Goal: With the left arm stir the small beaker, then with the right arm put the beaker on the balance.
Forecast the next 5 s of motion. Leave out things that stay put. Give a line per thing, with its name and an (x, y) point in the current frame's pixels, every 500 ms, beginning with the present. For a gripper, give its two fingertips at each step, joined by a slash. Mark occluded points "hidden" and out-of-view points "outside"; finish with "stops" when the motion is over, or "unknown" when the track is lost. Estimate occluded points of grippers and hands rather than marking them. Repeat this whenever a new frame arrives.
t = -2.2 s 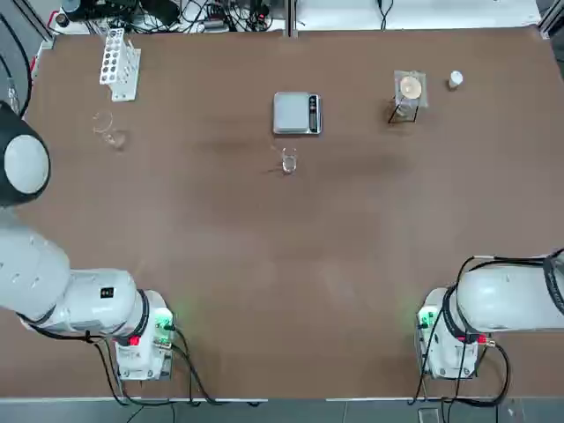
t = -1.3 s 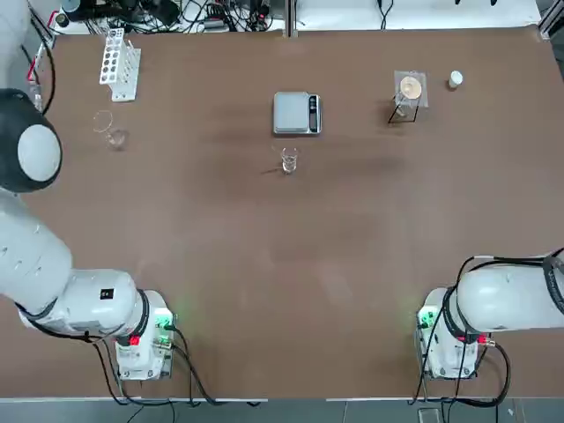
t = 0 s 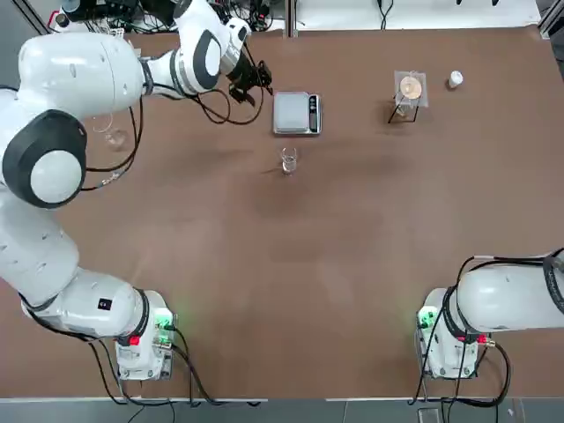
left gripper: (254, 105)/(271, 93) (254, 113)/(270, 102) (257, 125)/(271, 114) (266, 146)/(278, 137) (270, 152)/(279, 146) (272, 151)/(277, 148) stops

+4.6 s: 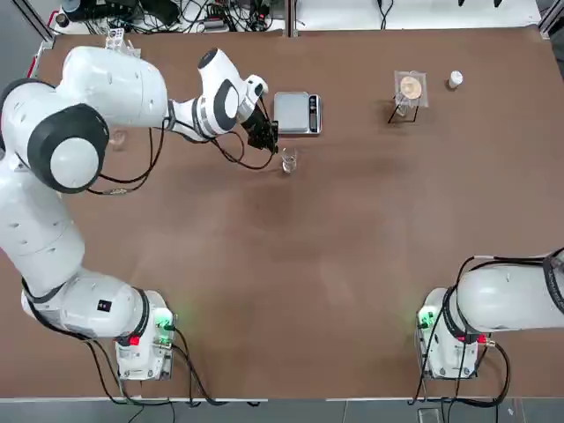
left gripper: (275, 153)/(278, 152) (276, 152)/(279, 150) (276, 147)/(279, 145) (277, 143)/(279, 141) (276, 140)/(279, 139) (276, 137)/(279, 136) (279, 140)/(282, 139) (283, 142)/(286, 141) (285, 145)/(288, 144) (288, 142)/(291, 141) (289, 142)/(291, 141)

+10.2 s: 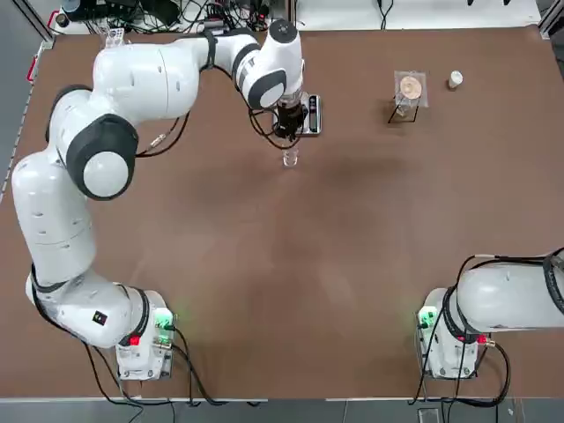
glass stirring rod: (292, 148) (292, 145) (292, 143) (289, 137) (272, 112) (206, 78) (146, 79) (90, 88) (80, 106) (89, 111) (99, 122)
left gripper: (290, 141)/(293, 140) (290, 138)/(293, 137) (290, 135)/(293, 134) (288, 129)/(290, 128) (266, 103)/(269, 102) (200, 69)/(203, 68) (137, 68)/(140, 66) (77, 75)/(79, 73) (65, 93)/(68, 92) (75, 100)/(78, 98) (86, 111)/(89, 109)
right gripper: (470, 4)/(507, 4) (470, 4)/(507, 4) (470, 4)/(507, 4) (470, 4)/(507, 4) (469, 5)/(506, 4) (465, 7)/(500, 4) (447, 20)/(476, 11) (426, 35)/(449, 18) (388, 57)/(398, 40) (358, 73)/(369, 48) (337, 89)/(347, 64)

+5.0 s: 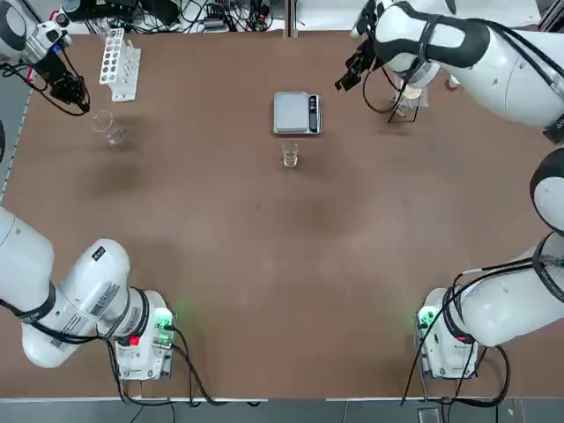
left gripper: (86, 111)/(89, 109) (89, 115)/(92, 114) (89, 119)/(94, 117) (74, 107)/(87, 103) (51, 70)/(74, 67) (63, 36)/(92, 34) (80, 22)/(106, 19) (92, 23)/(114, 15) (97, 23)/(118, 14) stops
right gripper: (337, 89)/(347, 64) (329, 104)/(335, 78) (326, 115)/(332, 89) (321, 130)/(326, 104) (314, 147)/(318, 121) (317, 157)/(321, 132) (315, 162)/(320, 138) (308, 167)/(312, 143) (300, 172)/(304, 147) (296, 174)/(301, 150) (294, 174)/(298, 149)

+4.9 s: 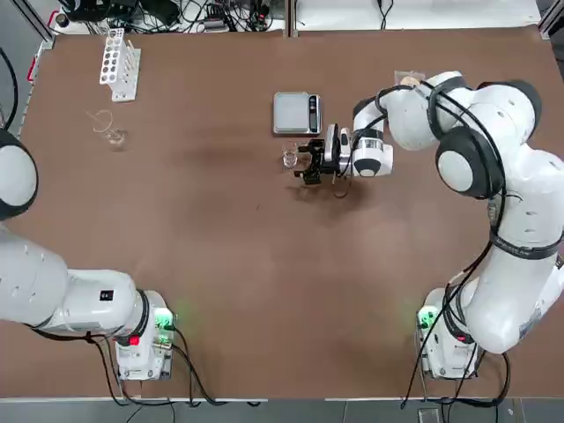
small glass beaker: (290, 155) (290, 156) (287, 157) (285, 159) (283, 161) (282, 163) (282, 163) (282, 162) (283, 158) (285, 143) (287, 123)
right gripper: (294, 174)/(299, 149) (292, 174)/(297, 150) (288, 173)/(293, 148) (286, 177)/(292, 152) (284, 180)/(290, 156) (282, 177)/(287, 152) (281, 173)/(286, 149) (280, 169)/(285, 149) (281, 162)/(285, 147) (283, 147)/(288, 133) (285, 129)/(290, 114)

